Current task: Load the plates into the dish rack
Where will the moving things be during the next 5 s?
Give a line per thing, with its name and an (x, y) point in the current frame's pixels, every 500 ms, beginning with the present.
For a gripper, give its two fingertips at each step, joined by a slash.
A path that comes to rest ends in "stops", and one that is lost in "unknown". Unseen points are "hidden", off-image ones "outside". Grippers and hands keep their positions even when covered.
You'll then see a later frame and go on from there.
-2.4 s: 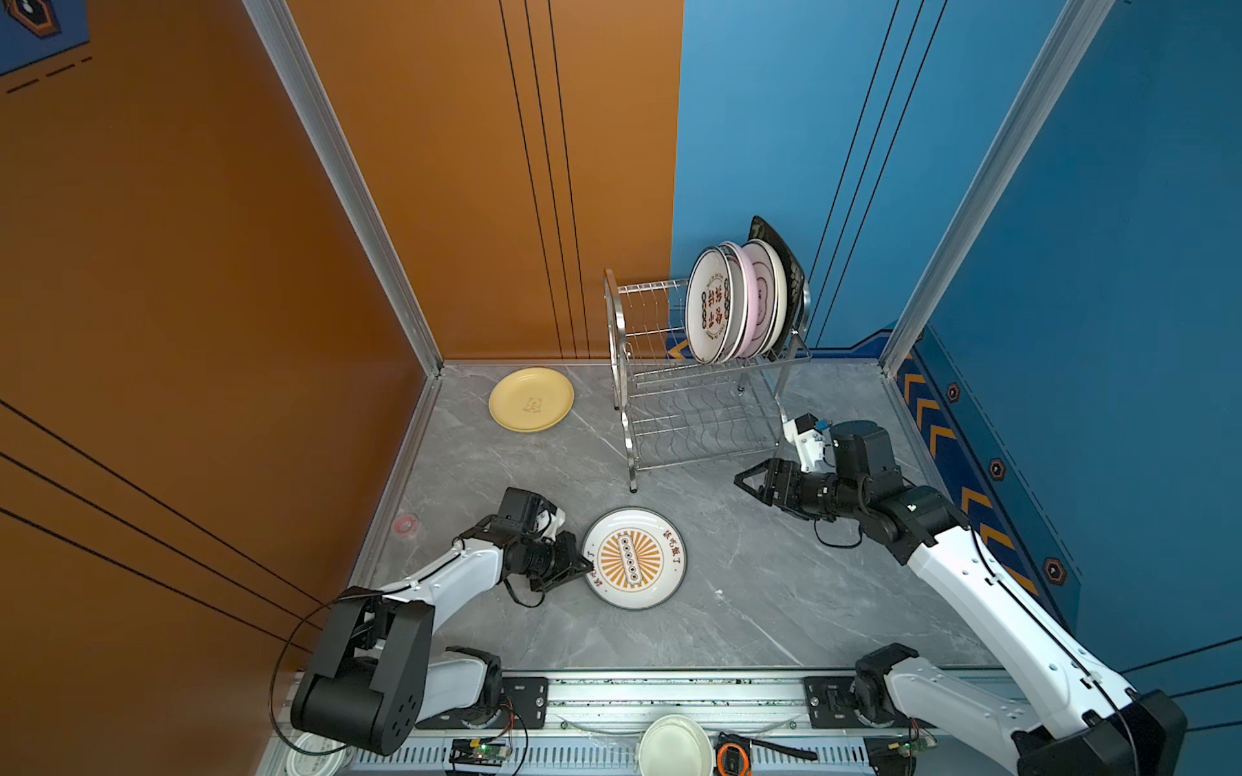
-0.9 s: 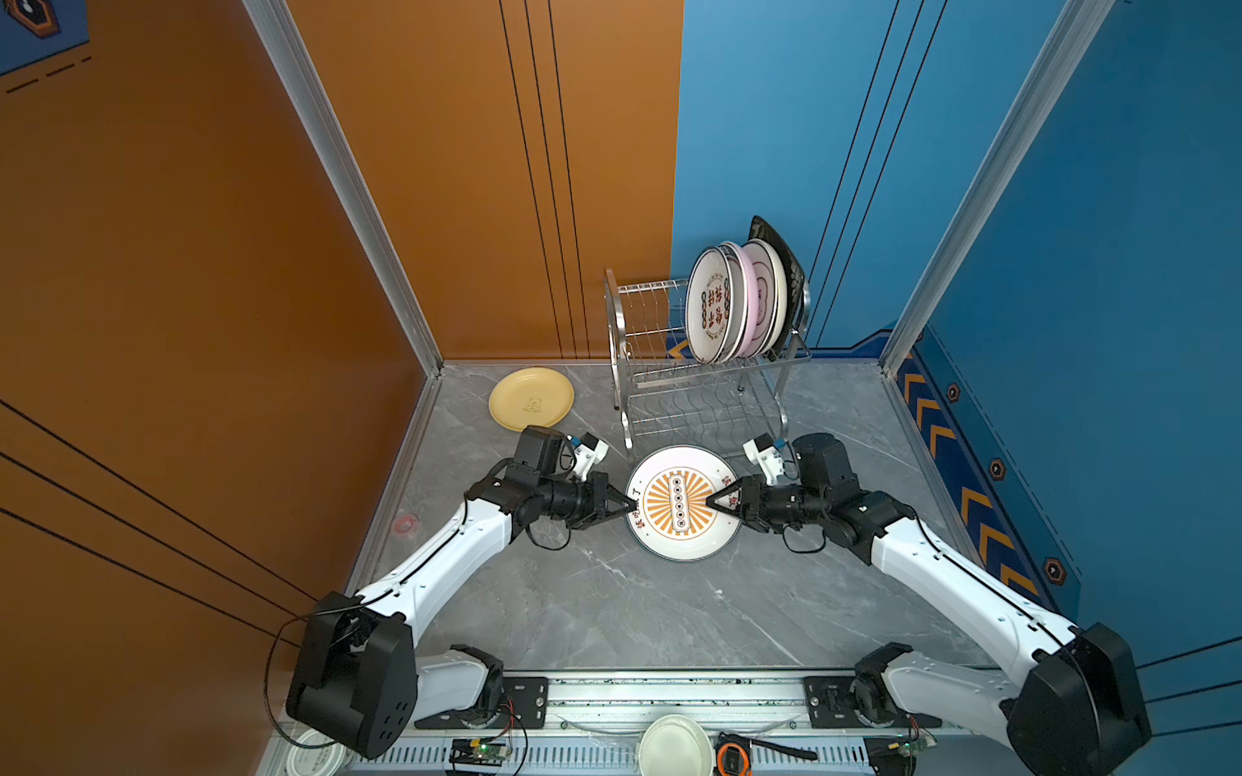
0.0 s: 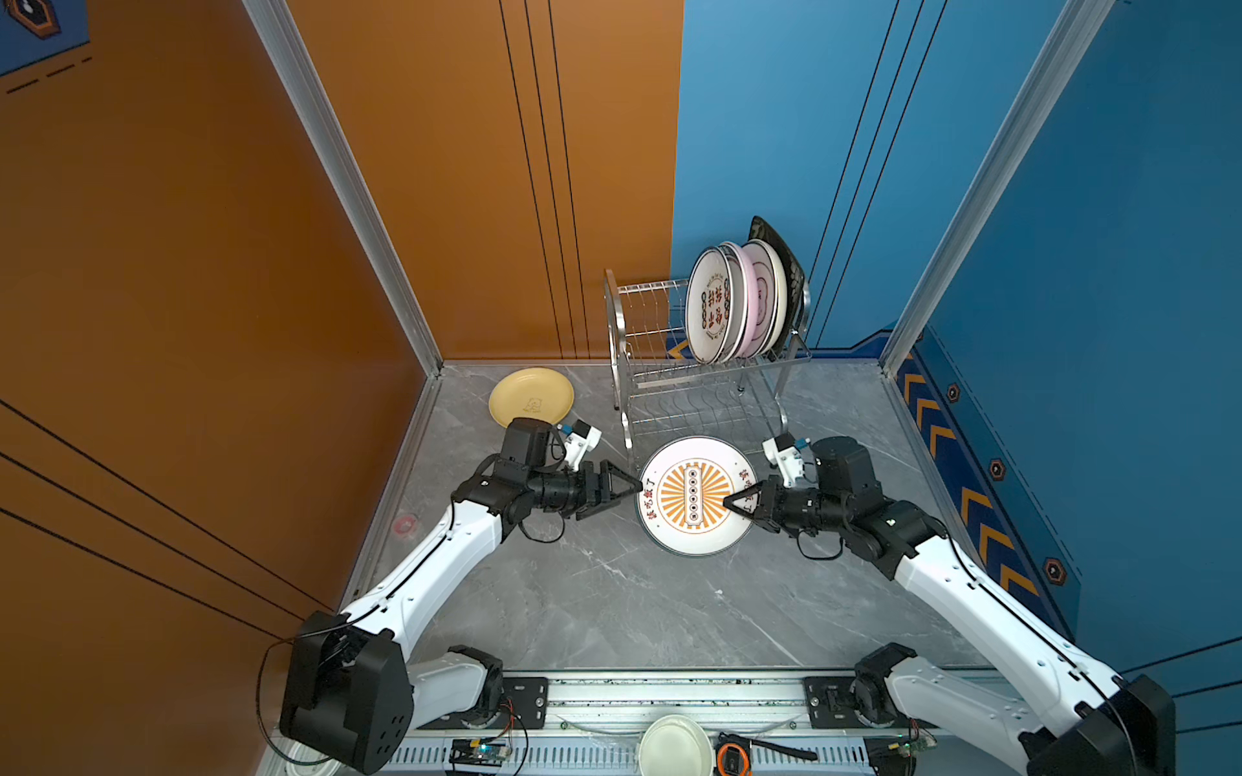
white plate with orange sunburst: (697, 495) (745, 432) (735, 344) (700, 291) (687, 285) (684, 293) (678, 296) (682, 284) (689, 277) (682, 294) (690, 303)
robot's left gripper: (620, 499)/(641, 487) (585, 490)/(614, 470) (579, 489)/(610, 471) (575, 491)/(606, 472) (572, 490)/(603, 470) (567, 488)/(598, 468) stops
robot's right gripper: (725, 503)/(727, 504) (781, 450)/(784, 451) (769, 348)/(773, 349) (721, 298)/(726, 297) (713, 293)/(717, 293) (705, 301)/(709, 301) (700, 307)/(703, 307) (703, 297)/(707, 297) (714, 287)/(718, 287) (701, 305)/(705, 305) (697, 305)/(711, 305)

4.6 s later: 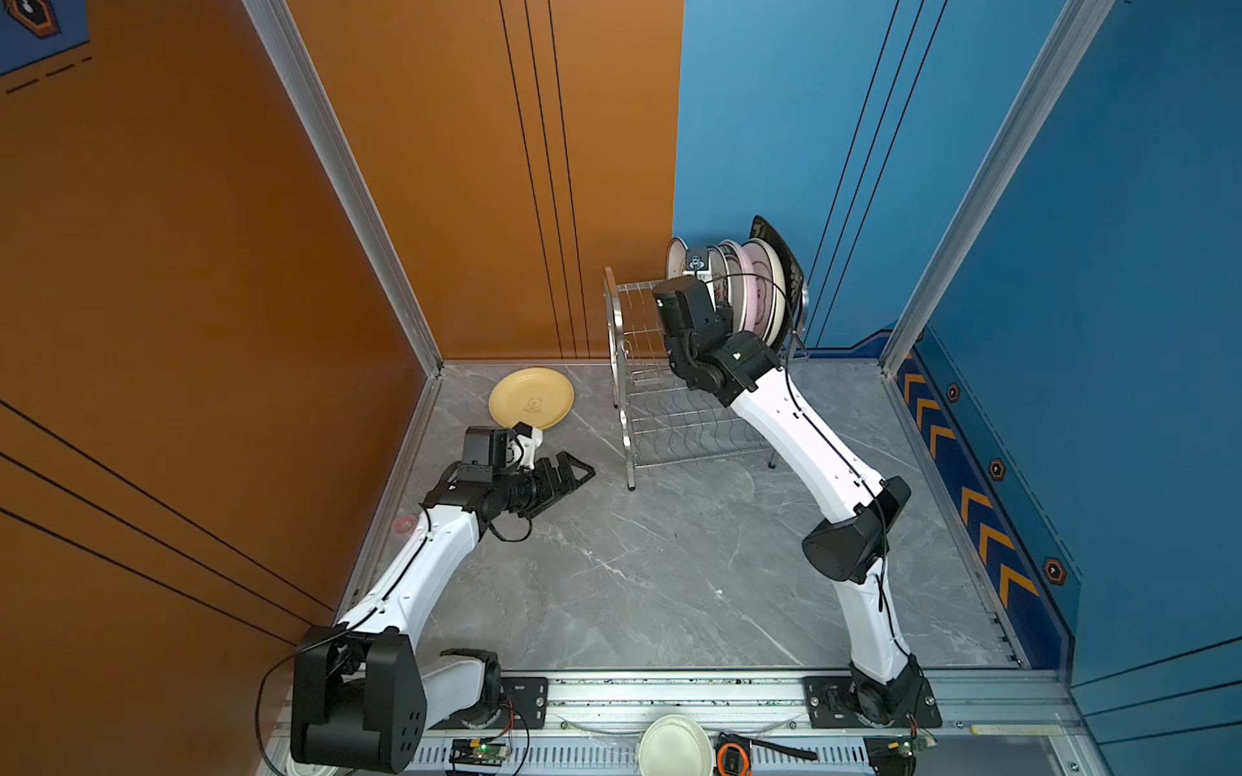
yellow plate: (532, 400) (532, 400) (532, 400) (532, 400) (532, 400) (532, 400) (532, 400) (540, 400) (547, 411) (539, 436) (560, 448)
robot's left gripper: (562, 493)/(593, 472) (560, 492)/(590, 471) (553, 491)/(583, 468) (525, 474)/(556, 448) (512, 449)/(536, 428) (510, 432)/(527, 416) (513, 432)/(526, 420) (516, 430)/(521, 425) (512, 430)/(514, 428) (492, 458)/(494, 457) (513, 478)/(515, 477)
robot's right gripper: (701, 305)/(705, 305) (695, 305)/(712, 305) (702, 286)/(738, 288) (707, 339)/(743, 341) (726, 427)/(757, 433) (749, 431)/(778, 441) (759, 428)/(788, 439) (755, 428)/(784, 439) (745, 427)/(772, 438) (703, 439)/(737, 452) (662, 455)/(695, 465)

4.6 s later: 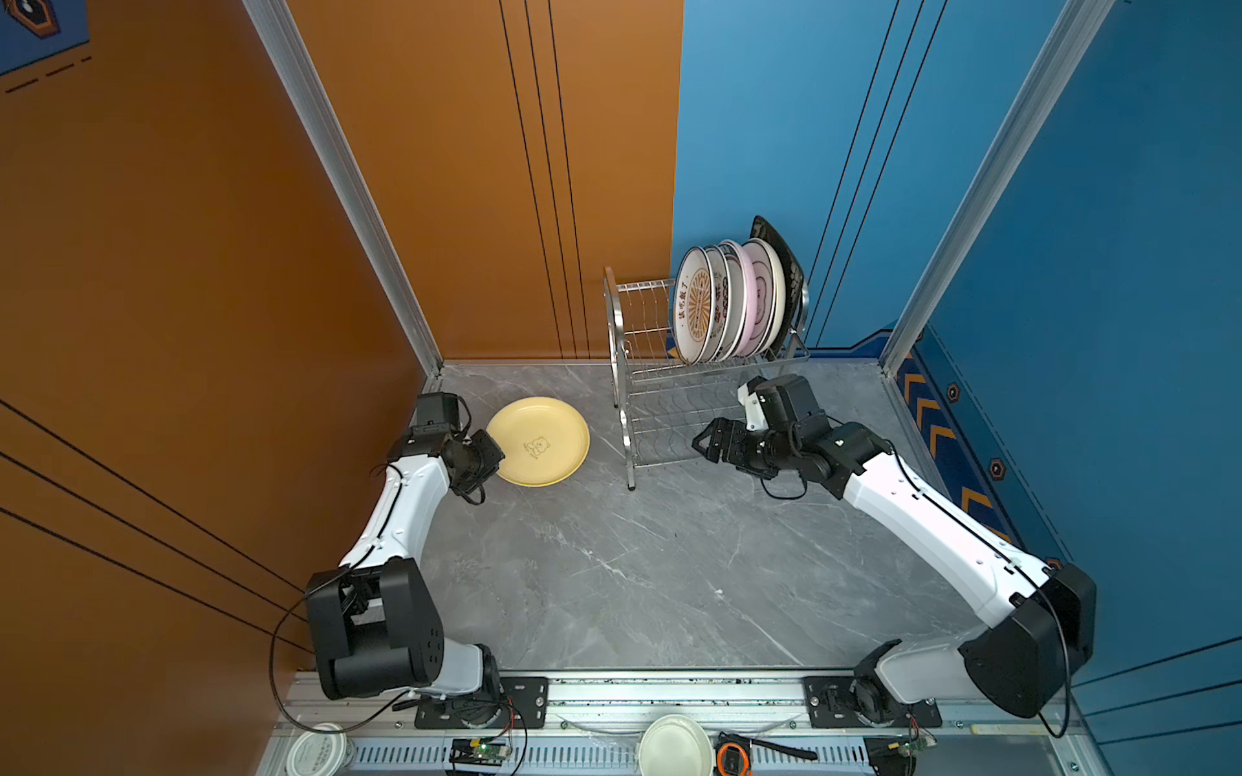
yellow plate: (538, 440) (565, 450) (593, 460) (621, 469) (636, 467) (671, 438) (696, 361) (676, 309) (659, 298) stops
robot's left gripper: (495, 465)/(496, 463) (522, 480)/(524, 478) (565, 488)/(567, 487) (574, 483)/(576, 482) (568, 484)/(586, 473) (547, 464)/(582, 444) (546, 466)/(583, 446) stops
robot's right gripper: (695, 444)/(729, 456) (655, 454)/(687, 464) (637, 454)/(663, 463) (642, 456)/(652, 461) (650, 460)/(655, 462) (697, 438)/(704, 439) (734, 346)/(743, 347) (703, 295)/(713, 294) (687, 285)/(696, 284) (678, 290)/(686, 289) (682, 295)/(690, 294)

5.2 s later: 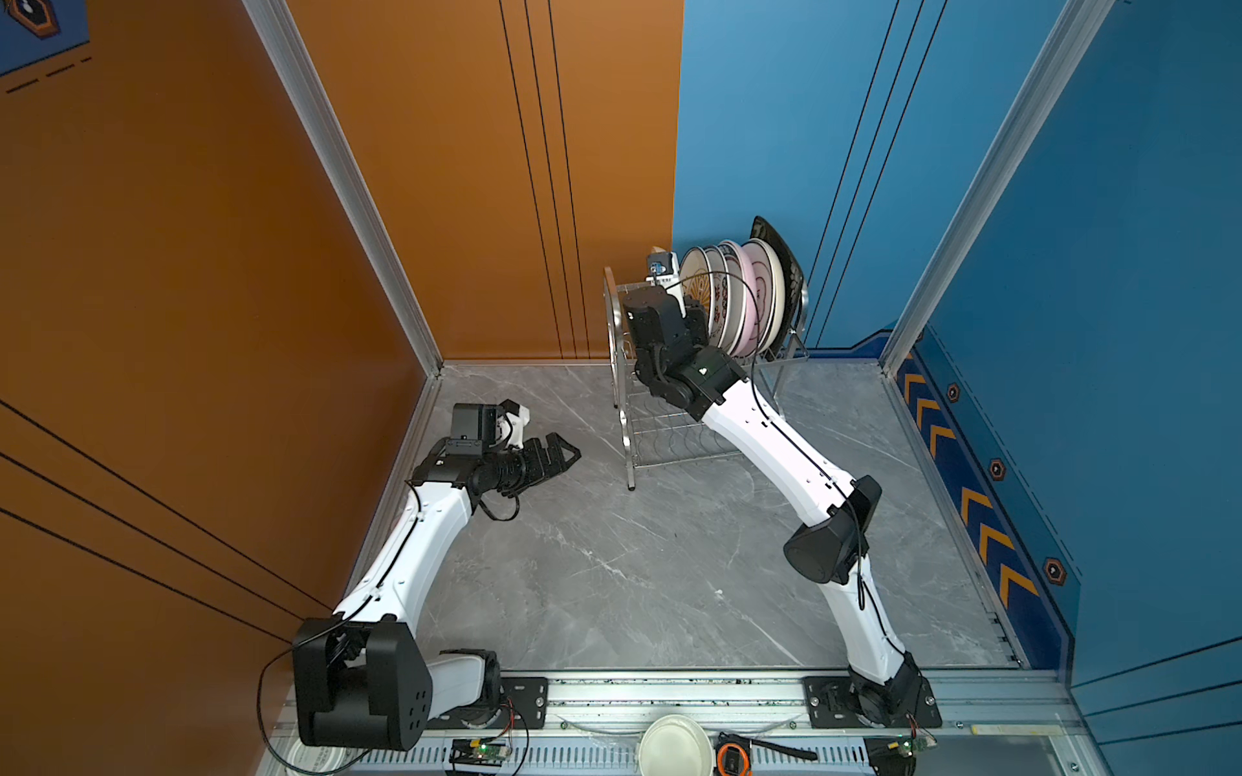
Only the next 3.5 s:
robot's left gripper: (543, 472)/(579, 454) (541, 473)/(576, 454) (541, 472)/(576, 453) (542, 470)/(578, 453) (533, 469)/(573, 457) (505, 455)/(549, 451) (487, 457)/(533, 455) (485, 466)/(531, 463)
robot's right gripper: (682, 298)/(690, 298) (672, 302)/(696, 300) (664, 295)/(708, 290) (675, 322)/(735, 314) (737, 399)/(796, 395) (811, 444)/(866, 451) (809, 462)/(857, 467) (801, 459)/(848, 463)

